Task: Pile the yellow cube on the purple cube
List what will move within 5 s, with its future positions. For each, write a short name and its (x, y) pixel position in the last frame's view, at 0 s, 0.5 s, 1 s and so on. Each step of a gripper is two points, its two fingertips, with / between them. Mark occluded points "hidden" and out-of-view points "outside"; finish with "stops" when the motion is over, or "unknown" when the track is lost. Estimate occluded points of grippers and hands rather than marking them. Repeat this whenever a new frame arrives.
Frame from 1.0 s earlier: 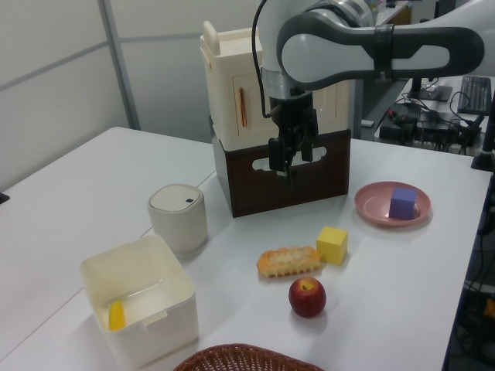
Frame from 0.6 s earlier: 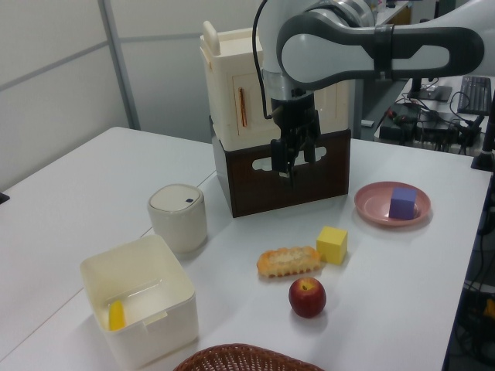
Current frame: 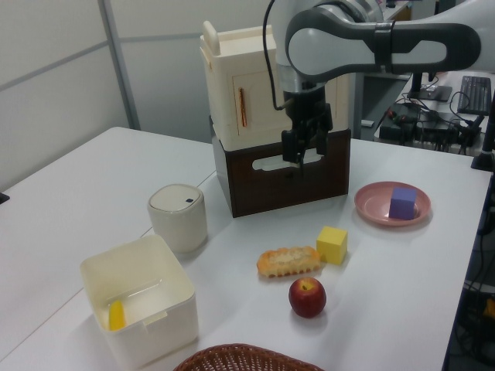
yellow cube: (332, 245) (332, 245) (332, 245) (331, 245) (329, 244) (329, 243) (329, 243) (330, 242) (333, 233) (358, 194) (390, 181)
gripper: (321, 155)/(300, 176) (343, 163)/(325, 182) (344, 193)/(330, 213) (348, 221)/(336, 242) (342, 233)/(333, 252) (343, 222)/(333, 243) (344, 220)/(335, 241) (338, 227)/(327, 248) (337, 226)/(329, 239) (362, 183)/(354, 195) (398, 171)/(394, 183)

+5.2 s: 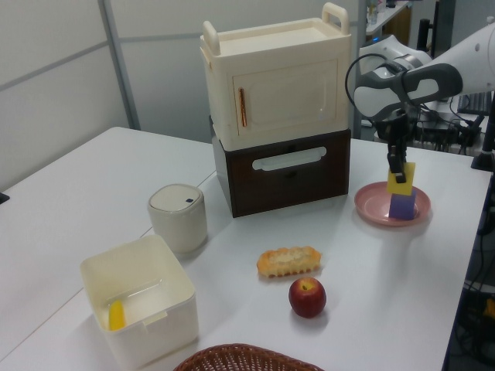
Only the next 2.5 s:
gripper: (404, 170)/(402, 181) (408, 171)/(408, 182) (410, 164)/(408, 182) (410, 144)/(406, 162) (352, 149)/(338, 168) (304, 161)/(282, 181)

